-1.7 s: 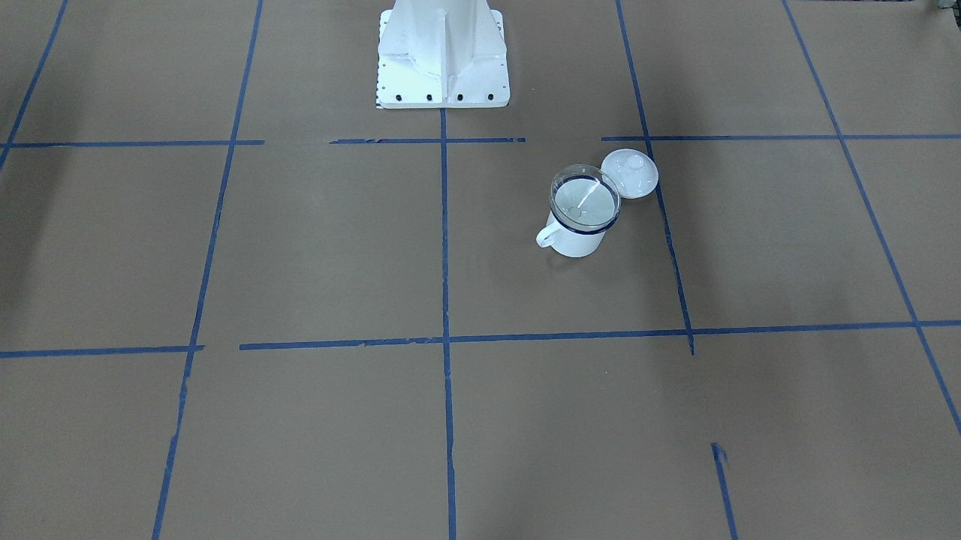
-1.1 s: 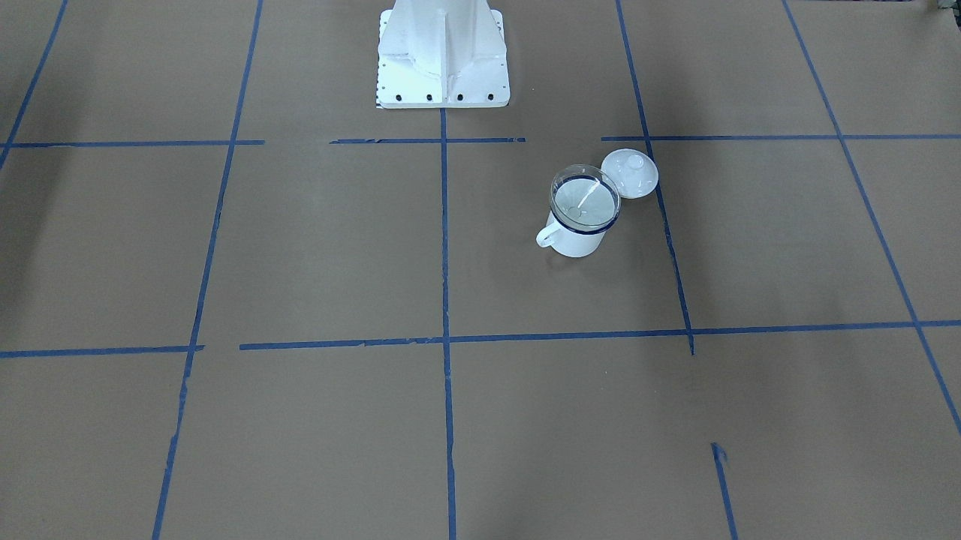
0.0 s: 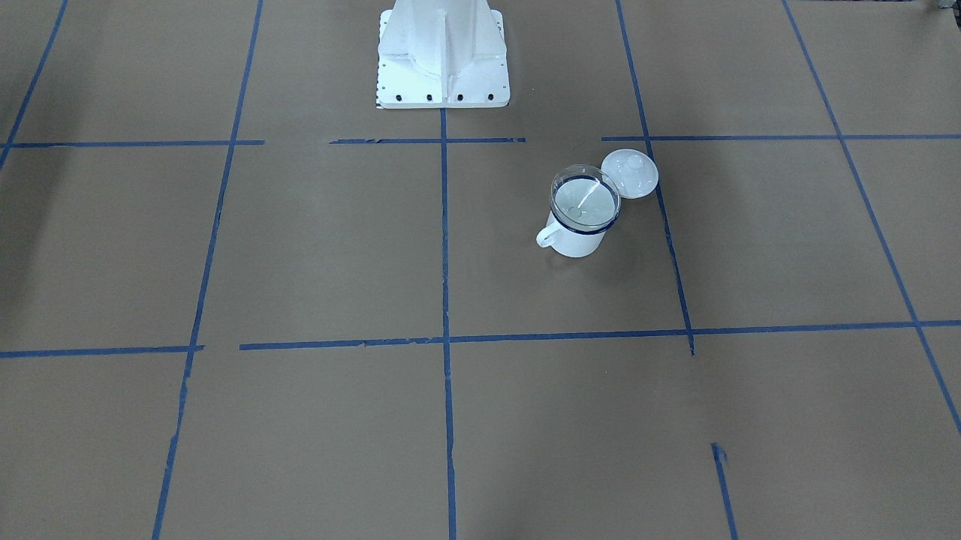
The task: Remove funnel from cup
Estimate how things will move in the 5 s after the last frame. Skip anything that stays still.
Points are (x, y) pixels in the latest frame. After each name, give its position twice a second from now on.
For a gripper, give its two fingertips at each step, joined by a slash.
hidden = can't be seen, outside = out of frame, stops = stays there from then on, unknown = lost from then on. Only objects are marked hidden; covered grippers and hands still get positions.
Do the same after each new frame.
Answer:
clear plastic funnel: (584, 201) (584, 201) (584, 201) (584, 201) (585, 202) (586, 203) (587, 204) (629, 193) (668, 203) (678, 304) (684, 370)
robot's left gripper: outside (919, 227)/(861, 211) (721, 237)/(668, 229) (605, 215)/(550, 217) (578, 204)/(528, 206) (570, 203)/(539, 205) (557, 199)/(554, 199) (579, 172)/(577, 172) (636, 198)/(634, 198) (664, 325)/(663, 326) (702, 419)/(702, 421)

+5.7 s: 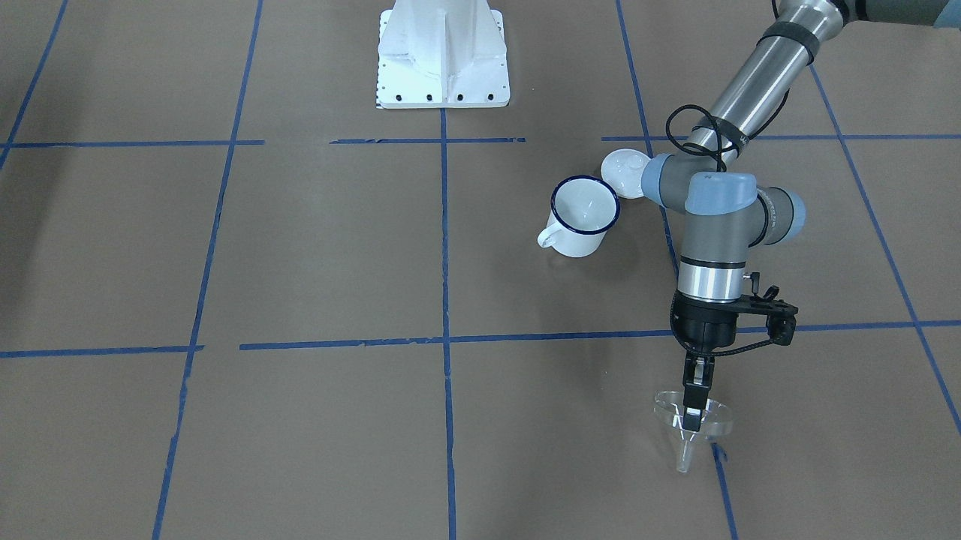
robot's left gripper: (692, 429)/(691, 431) (690, 413)/(682, 432) (705, 328)/(676, 340) (768, 189)/(727, 190) (738, 137)/(693, 138) (681, 155)/(635, 162) (651, 166)/(606, 174) (661, 164)/(617, 171) (660, 160)/(616, 166) (651, 159)/(610, 164) (650, 161)/(612, 166)

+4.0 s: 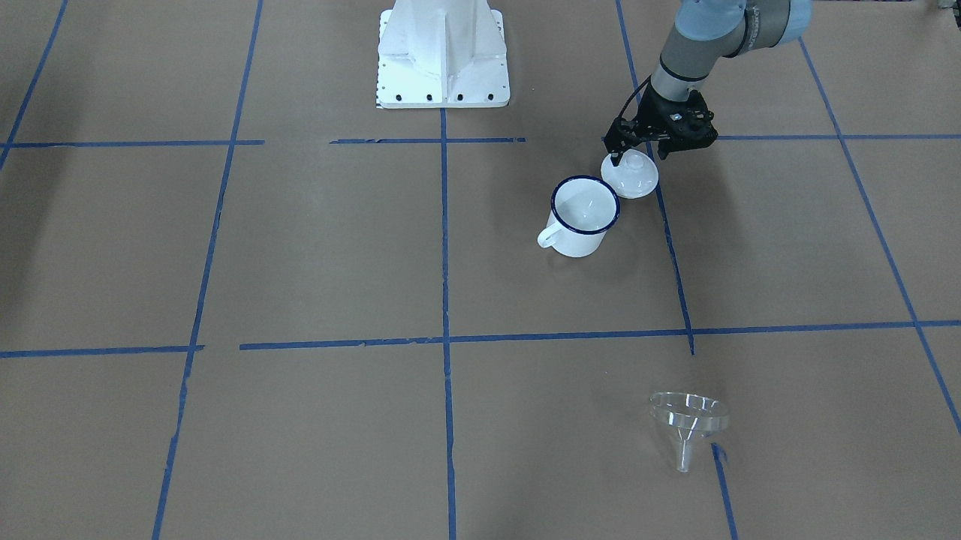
white round lid: (629, 172) (629, 172) (629, 172) (629, 173) (628, 174) (635, 175) (649, 176) (640, 170) (615, 157) (601, 172) (587, 190)
robot's left gripper: (659, 160)/(615, 165) (650, 159)/(610, 164) (650, 161)/(612, 166) (648, 164)/(615, 168) (641, 166)/(622, 169) (644, 169)/(627, 171) (660, 172)/(642, 174) (680, 139)/(661, 141) (631, 140)/(611, 144) (605, 161)/(584, 165) (601, 177)/(581, 182)

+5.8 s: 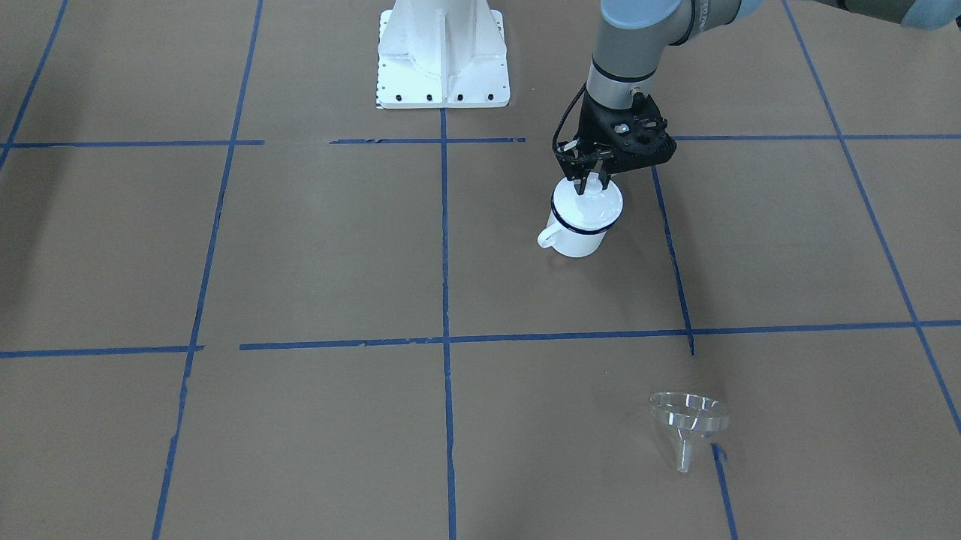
robot's left gripper: (600, 188)/(580, 193) (602, 189)/(582, 194) (601, 188)/(581, 193) (599, 194)/(579, 198) (603, 192)/(572, 199) (624, 178)/(569, 184) (780, 194)/(715, 189) outside/(932, 182) outside outside outside

